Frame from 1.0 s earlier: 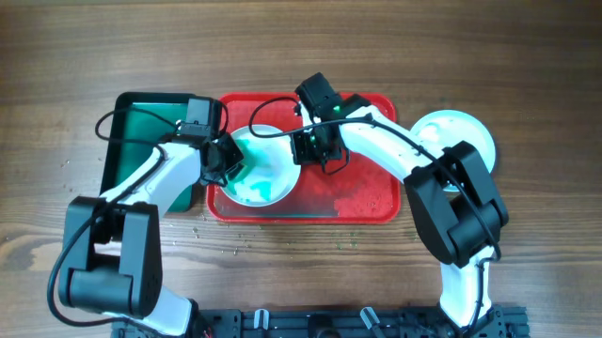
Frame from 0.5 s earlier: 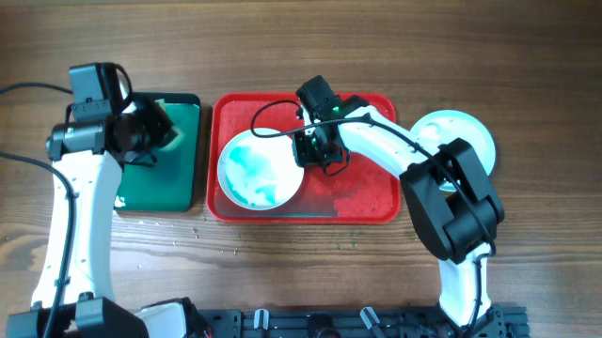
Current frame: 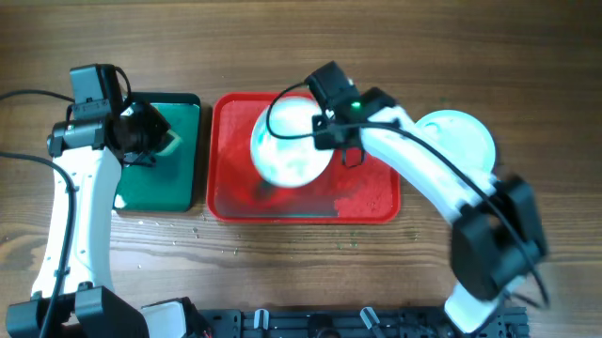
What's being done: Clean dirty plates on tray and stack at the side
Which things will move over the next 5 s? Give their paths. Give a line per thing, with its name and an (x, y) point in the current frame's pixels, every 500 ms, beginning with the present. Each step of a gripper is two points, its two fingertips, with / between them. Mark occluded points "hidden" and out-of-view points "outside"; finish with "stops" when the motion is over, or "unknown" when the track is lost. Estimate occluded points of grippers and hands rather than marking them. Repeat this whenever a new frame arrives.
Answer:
white plate: (292, 142) (307, 109) (329, 107) (369, 106) (456, 124) (447, 148) stops
green sponge: (165, 137) (165, 137) (168, 138) (172, 139) (170, 141) (164, 148) (163, 166) stops
robot's left gripper: (158, 131)/(158, 131) (158, 131)/(158, 131) (160, 133)/(160, 133) (168, 131)/(168, 131) (165, 133)/(165, 133) (153, 140)/(153, 140) (128, 177)/(162, 147) (145, 173)/(177, 142) stops
robot's right gripper: (336, 130)/(336, 130) (337, 107)/(337, 107) (330, 110)/(330, 110) (380, 111)/(380, 111) (499, 156)/(499, 156) (453, 123)/(469, 131) (392, 126)/(407, 127) (427, 119)/(480, 124) (425, 144)/(484, 128) (385, 200)/(429, 171) (384, 201)/(427, 171)

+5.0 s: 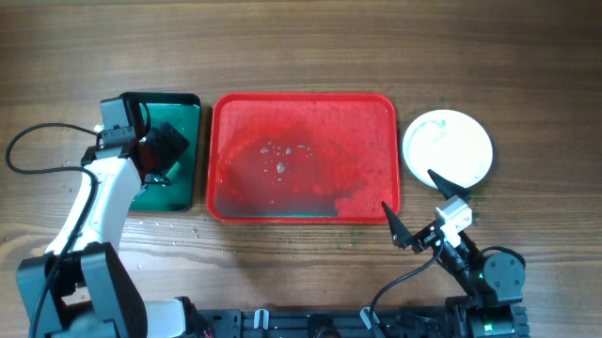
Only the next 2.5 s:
robot's left gripper: (146, 173)/(178, 142) (146, 164)/(183, 143) (154, 179)/(200, 175) stops

